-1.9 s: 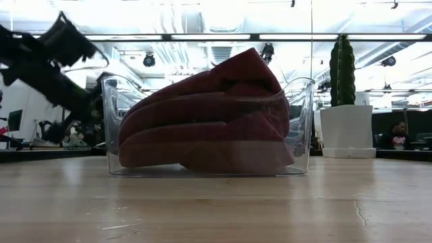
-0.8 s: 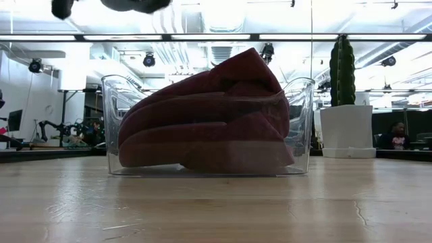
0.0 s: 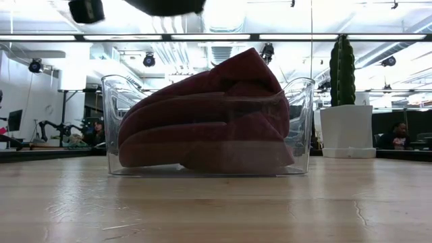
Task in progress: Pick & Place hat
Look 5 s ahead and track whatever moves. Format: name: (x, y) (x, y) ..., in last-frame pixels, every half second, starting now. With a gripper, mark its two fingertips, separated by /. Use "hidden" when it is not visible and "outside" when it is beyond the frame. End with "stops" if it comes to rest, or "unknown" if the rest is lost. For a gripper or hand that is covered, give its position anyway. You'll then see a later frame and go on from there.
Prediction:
dark baseball cap: (165, 3) (186, 1) (198, 3) (203, 3) (188, 3) (165, 3) (192, 25) (214, 69) hidden hidden hidden
robot's left gripper: outside outside outside outside outside (148, 13)/(147, 4) (146, 1)/outside outside outside (142, 1)/outside (141, 2)/outside
robot's right gripper: outside outside outside outside/(170, 13) outside outside (182, 26)/(183, 26) (205, 60)/(205, 60) (219, 69)/(219, 69) (219, 84)/(219, 84) (215, 98)/(215, 99)

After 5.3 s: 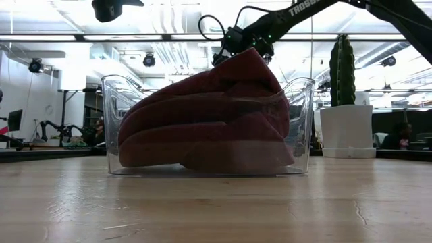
robot's left gripper: (140, 3)/outside (136, 9)/outside (128, 9)/outside (102, 17)/(94, 1) (77, 60)/(68, 45) (42, 70)/(24, 51) outside outside outside outside outside
robot's right gripper: (212, 101)/(213, 101) (212, 88)/(217, 94) (192, 31)/(198, 44) outside/(170, 0) outside outside outside outside outside outside outside

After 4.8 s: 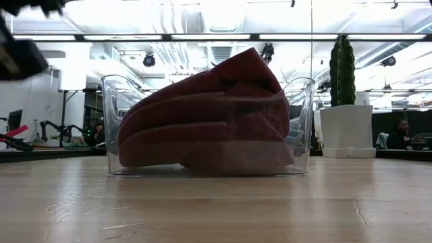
dark green cap: hidden hidden (117, 11) (114, 11) (114, 8) (113, 6) (114, 5) (115, 4) (125, 11) (163, 34) (203, 60)
robot's left gripper: outside outside (106, 3)/(106, 3) outside outside outside outside outside outside outside outside
robot's right gripper: outside outside outside outside outside outside outside outside outside (178, 12)/(178, 12) (211, 42)/(211, 43)

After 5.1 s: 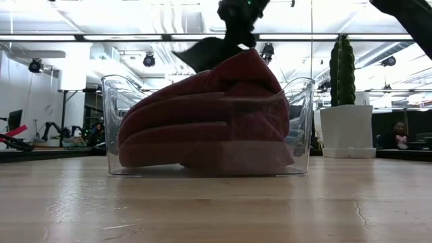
dark green cap: (209, 65) (216, 90) hidden hidden hidden hidden hidden hidden hidden hidden hidden
robot's left gripper: outside outside outside outside outside outside outside outside outside (81, 21)/(81, 21) (83, 34)/(83, 34)
robot's right gripper: (218, 49)/(218, 49) (227, 73)/(227, 73) (224, 102)/(224, 102) (219, 105)/(218, 106) (213, 82)/(219, 87) (168, 32)/(168, 33) outside outside outside (278, 23)/(278, 23) (305, 42)/(305, 42)

